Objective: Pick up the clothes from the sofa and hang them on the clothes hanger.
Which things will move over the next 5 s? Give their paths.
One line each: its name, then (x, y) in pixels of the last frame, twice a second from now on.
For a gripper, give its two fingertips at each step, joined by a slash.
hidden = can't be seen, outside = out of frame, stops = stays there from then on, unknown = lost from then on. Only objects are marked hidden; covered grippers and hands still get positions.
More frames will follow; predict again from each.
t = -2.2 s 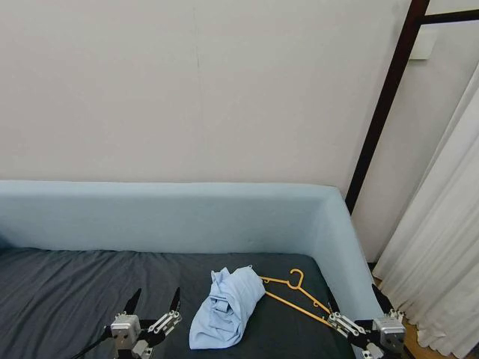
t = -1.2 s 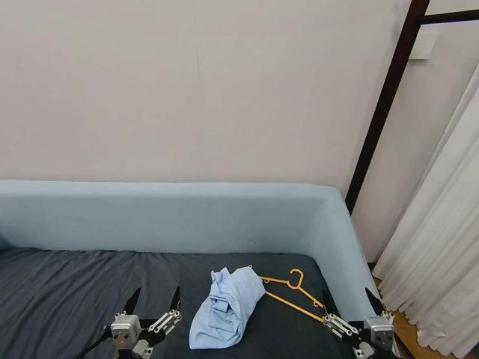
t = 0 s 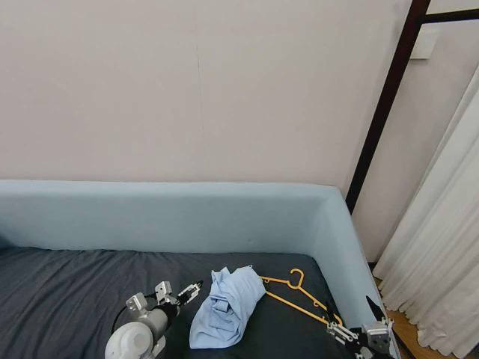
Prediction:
light blue shirt: (226, 309) (226, 309) (226, 309) (226, 309) (224, 303) (217, 275) (219, 222) (229, 276) (226, 300) (221, 309) (216, 318)
robot's left gripper: (181, 295)/(199, 282) (197, 290)/(213, 275) (212, 294)/(227, 279) (218, 292)/(227, 283) (218, 283)/(218, 283) (209, 245)/(209, 245) (209, 178)/(209, 178) (226, 230)/(226, 230) (232, 353)/(232, 353) outside (186, 347)/(188, 349)
robot's right gripper: (366, 298)/(329, 301) (368, 308)/(331, 311) (371, 310)/(334, 312) (372, 312)/(335, 313) (370, 312)/(333, 314) (369, 310)/(332, 312) (366, 309)/(329, 312) (367, 312)/(331, 315) (362, 312)/(326, 316) stops

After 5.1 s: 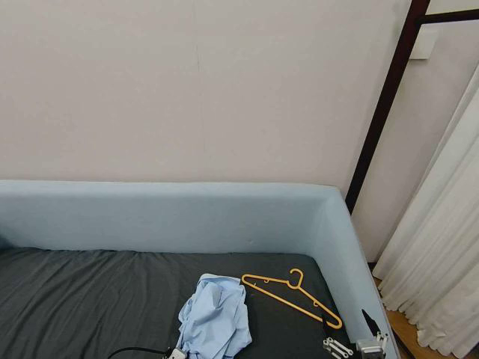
light blue shirt: (215, 320) (213, 321) (214, 320) (214, 320) (214, 320) (214, 320) (214, 320) (216, 317) (221, 311) (225, 304) (246, 242)
robot's left gripper: (183, 348)/(188, 351) (149, 347)/(168, 358) (172, 298)/(198, 312) (159, 335)/(186, 351) (171, 323)/(201, 337) (208, 282)/(232, 291) (223, 292)/(246, 301) (222, 299)/(236, 305) (222, 297)/(224, 297) (235, 251)/(236, 251) (254, 165)/(254, 165)

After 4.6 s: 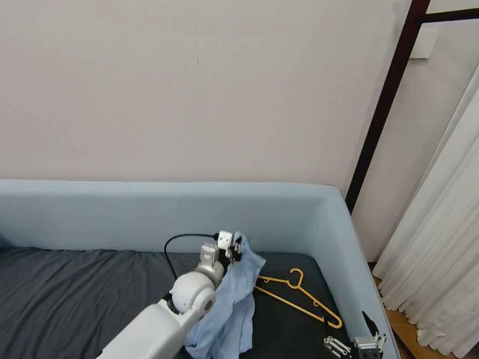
light blue shirt: (226, 303) (251, 227) (245, 250) (235, 265) (225, 280) (214, 289) (208, 292) stops
robot's left gripper: (240, 234)/(240, 234) (255, 143)/(255, 143) (217, 195)/(217, 195) (173, 289)/(173, 289) (150, 292)/(154, 292) (114, 299)/(134, 300) (118, 297)/(146, 299) (144, 311)/(171, 309) (174, 321)/(200, 314) (186, 315)/(210, 310) (179, 319)/(202, 311)
robot's right gripper: (362, 314)/(327, 317) (362, 312)/(328, 315) (357, 308)/(323, 311) (345, 304)/(313, 308) (349, 307)/(316, 311) (351, 308)/(318, 312) (354, 316)/(320, 319) (354, 317)/(321, 321) stops

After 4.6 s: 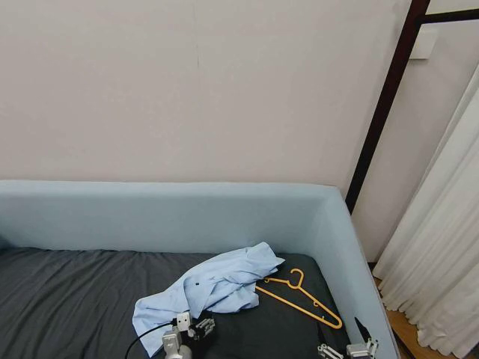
robot's left gripper: (185, 317)/(210, 312) (179, 318)/(201, 311) (185, 313)/(194, 311) (186, 308)/(187, 308) (175, 287)/(175, 287) (175, 300)/(176, 300) (166, 316)/(167, 316) (166, 318)/(166, 318) (166, 317)/(167, 317) (167, 316)/(167, 316) (167, 307)/(168, 307)
robot's right gripper: (355, 321)/(321, 325) (353, 320)/(319, 324) (354, 320)/(320, 324) (353, 319)/(319, 322) (337, 306)/(307, 306) (291, 276)/(269, 280) (265, 255)/(248, 263) (255, 256)/(239, 267) (249, 261)/(236, 271) (245, 266)/(241, 269) (247, 265)/(247, 265)

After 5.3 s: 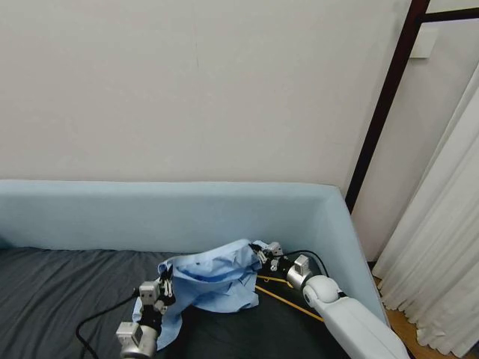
light blue shirt: (204, 285) (213, 255) (224, 229) (241, 243) (236, 209) (234, 213) (247, 291) (248, 309) (246, 315) stops
robot's left gripper: (169, 266)/(169, 266) (162, 191)/(162, 191) (139, 120)/(139, 120) (158, 150)/(158, 150) (130, 91)/(130, 91) (125, 94)/(125, 94) (202, 235)/(202, 235) (194, 247)/(194, 247) (196, 267)/(196, 267) (191, 268)/(191, 268) (180, 272)/(180, 272)
robot's right gripper: (251, 243)/(251, 243) (274, 184)/(274, 184) (316, 148)/(316, 148) (322, 162)/(322, 162) (360, 124)/(360, 124) (378, 143)/(378, 143) (300, 249)/(300, 249) (285, 257)/(285, 257) (282, 274)/(282, 274) (275, 277)/(265, 279) (311, 274)/(288, 277)

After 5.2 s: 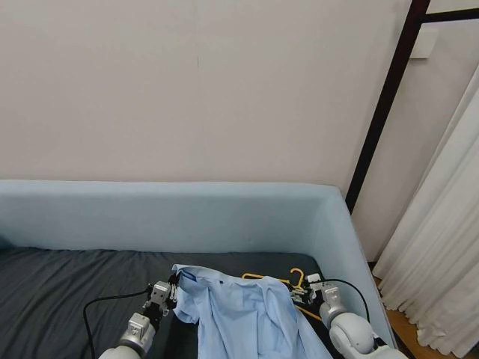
light blue shirt: (246, 318) (246, 317) (245, 317) (245, 316) (245, 316) (244, 315) (243, 314) (240, 313) (238, 312) (236, 313) (234, 314)
orange clothes hanger: (293, 297) (293, 297) (293, 297) (293, 297) (294, 297) (294, 291) (288, 285) (279, 282) (269, 280) (254, 281) (242, 282)
robot's left gripper: (178, 272)/(178, 273) (176, 270)/(176, 270) (174, 268)/(174, 268) (174, 268)/(174, 268) (175, 267)/(175, 268) (174, 266)/(174, 266) (178, 258)/(178, 258) (173, 252)/(173, 253) (178, 250)/(178, 250) (190, 249)/(190, 249) (203, 258)/(203, 258)
robot's right gripper: (313, 277)/(290, 282) (312, 274)/(295, 287) (314, 283)/(299, 296) (312, 288)/(302, 297) (311, 292)/(306, 297) (311, 293)/(310, 294) (310, 266)/(309, 267) (307, 262)/(306, 263) (299, 279)/(299, 280) (284, 280)/(283, 282) (261, 278)/(260, 279)

